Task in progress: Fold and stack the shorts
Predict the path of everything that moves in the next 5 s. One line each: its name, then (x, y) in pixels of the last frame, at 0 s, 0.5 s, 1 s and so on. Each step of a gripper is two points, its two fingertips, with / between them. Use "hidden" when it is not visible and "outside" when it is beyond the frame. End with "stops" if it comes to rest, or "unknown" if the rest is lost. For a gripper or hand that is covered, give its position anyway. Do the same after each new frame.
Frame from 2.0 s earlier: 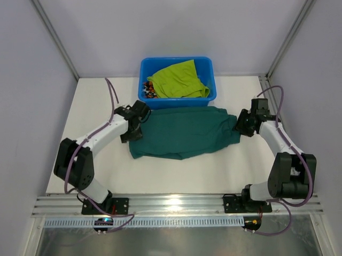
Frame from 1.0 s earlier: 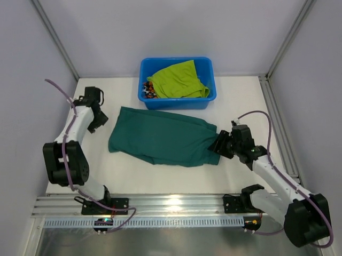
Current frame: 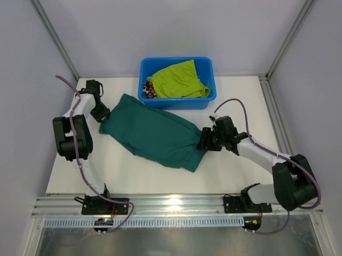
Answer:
dark teal shorts: (153, 134) (154, 135) (148, 135) (146, 137) (144, 138) (143, 137) (143, 135) (143, 134) (146, 134) stops
robot's left gripper: (103, 122)/(107, 119) (133, 134)/(142, 131) (159, 142)/(172, 139) (176, 146)/(190, 143) (184, 146)/(184, 146) (182, 146)/(182, 146) (182, 134)/(182, 134) (180, 138)/(181, 138) (185, 137)/(185, 137) stops
robot's right gripper: (198, 147)/(206, 147) (203, 133)/(209, 134) (198, 144)/(198, 144) (201, 156)/(201, 156) (197, 146)/(203, 146) (193, 144)/(194, 144) (195, 146)/(195, 146) (194, 146)/(205, 149) (190, 152)/(202, 159) (185, 152)/(191, 157) (190, 156)/(190, 156)

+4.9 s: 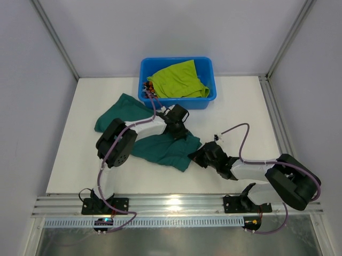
dark teal shorts: (146, 134) (154, 139) (160, 143) (161, 145) stops
robot's left gripper: (186, 137)/(186, 137) (173, 136)/(181, 134) (123, 128)/(132, 124) (129, 118)/(138, 115) (126, 113)/(132, 111) (129, 111)/(129, 111) (128, 112)/(136, 110) (129, 109)/(136, 108) (132, 115)/(133, 115) (121, 111)/(121, 111) (125, 109)/(131, 108)
robot's right gripper: (190, 156)/(190, 156) (202, 157)/(203, 157) (209, 162)/(209, 162) (209, 164)/(209, 164) (209, 165)/(209, 165) (209, 165)/(209, 165) (209, 165)/(209, 165) (209, 165)/(209, 165) (209, 165)/(209, 165) (212, 165)/(212, 165) (212, 165)/(212, 165)

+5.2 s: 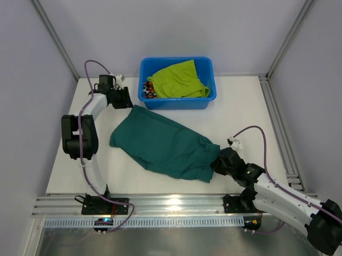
dark teal shorts: (163, 145) (163, 145) (163, 145) (164, 144) (165, 143) (180, 143) (197, 143) (201, 143) (203, 143) (207, 143) (206, 143)
robot's left gripper: (128, 108)/(134, 107) (135, 115)/(139, 115) (131, 114)/(131, 114) (127, 112)/(132, 112) (139, 113)/(148, 113) (133, 123)/(143, 121) (132, 149)/(141, 147) (146, 149)/(154, 147) (151, 153)/(151, 153) (149, 151)/(155, 150) (158, 153)/(162, 153)
robot's right gripper: (212, 165)/(212, 165) (212, 165)/(212, 165) (212, 165)/(212, 165) (212, 164)/(212, 164) (212, 158)/(212, 158) (228, 152)/(228, 152) (246, 151)/(246, 151) (248, 150)/(248, 150) (250, 149)/(250, 149) (253, 150)/(254, 150) (253, 150)/(254, 150)

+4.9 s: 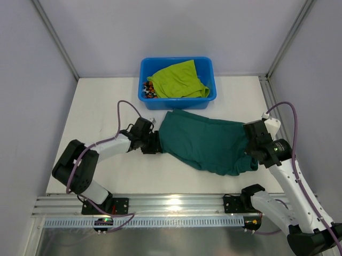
dark teal shorts: (207, 143) (205, 143) (204, 143) (191, 139) (178, 136) (173, 136) (171, 137) (169, 138) (169, 138) (169, 137) (165, 134)
robot's left gripper: (156, 153)/(162, 152) (152, 150)/(152, 150) (143, 149)/(151, 148) (149, 143)/(157, 142) (148, 144)/(155, 143) (144, 144)/(153, 142) (144, 128)/(154, 125) (138, 143)/(145, 141) (141, 133)/(150, 130) (150, 125)/(153, 124) (141, 125)/(147, 122)
robot's right gripper: (253, 150)/(254, 150) (253, 150)/(254, 150) (252, 148)/(252, 148) (221, 130)/(221, 130) (192, 118)/(192, 118) (159, 124)/(167, 125) (179, 127)/(188, 128) (186, 153)/(194, 153) (191, 154)/(199, 153) (187, 161)/(194, 160) (193, 160)/(200, 159)

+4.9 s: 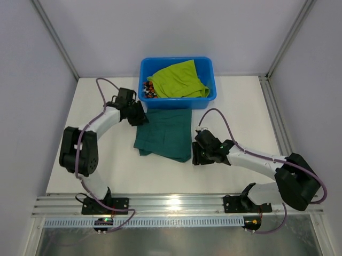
dark teal shorts: (165, 134) (163, 135) (161, 137) (156, 136) (135, 135) (114, 134) (98, 132) (96, 132) (94, 131) stops
robot's left gripper: (143, 124)/(148, 121) (142, 147)/(145, 145) (138, 128)/(145, 125) (141, 146)/(148, 144) (109, 138)/(116, 135) (88, 139)/(95, 136) (76, 139)/(82, 135) (75, 134)/(81, 129) (77, 120)/(85, 111) (137, 130)/(148, 127) (139, 136)/(150, 134)
robot's right gripper: (193, 162)/(201, 161) (182, 143)/(189, 142) (185, 143)/(192, 142) (192, 142)/(200, 141) (196, 143)/(203, 142) (201, 143)/(209, 141) (202, 141)/(210, 140) (201, 141)/(209, 140) (191, 106)/(200, 107) (183, 80)/(194, 82) (180, 88)/(186, 89)

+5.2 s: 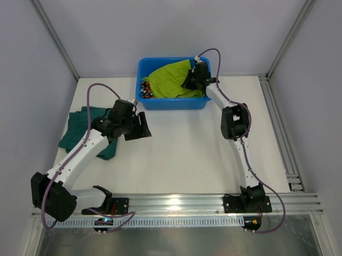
lime green shorts: (174, 82) (174, 82) (174, 82) (175, 87) (177, 92) (167, 86) (147, 91) (162, 125) (181, 157) stops
blue plastic bin: (175, 84) (175, 84) (174, 84) (176, 89) (178, 94) (176, 94) (177, 93) (180, 87) (183, 86) stops
orange and black patterned shorts: (166, 85) (166, 85) (166, 86) (168, 90) (171, 95) (170, 95) (171, 94) (174, 88) stops
robot's left gripper: (140, 137)/(151, 135) (142, 135)/(152, 133) (142, 87)/(154, 85) (149, 94)/(160, 93) (158, 98)/(158, 98) (164, 62)/(164, 62) (142, 62)/(142, 62) (171, 100)/(171, 100) (169, 156)/(177, 158) (161, 134)/(169, 133) (169, 138)/(169, 138)
robot's right gripper: (181, 87)/(181, 87) (191, 50)/(191, 50) (185, 79)/(189, 79) (184, 109)/(188, 107) (186, 109)/(191, 108) (199, 87)/(211, 89) (210, 106)/(217, 108) (212, 96)/(215, 97) (218, 89)/(227, 93) (202, 129)/(211, 131) (193, 126)/(193, 126)

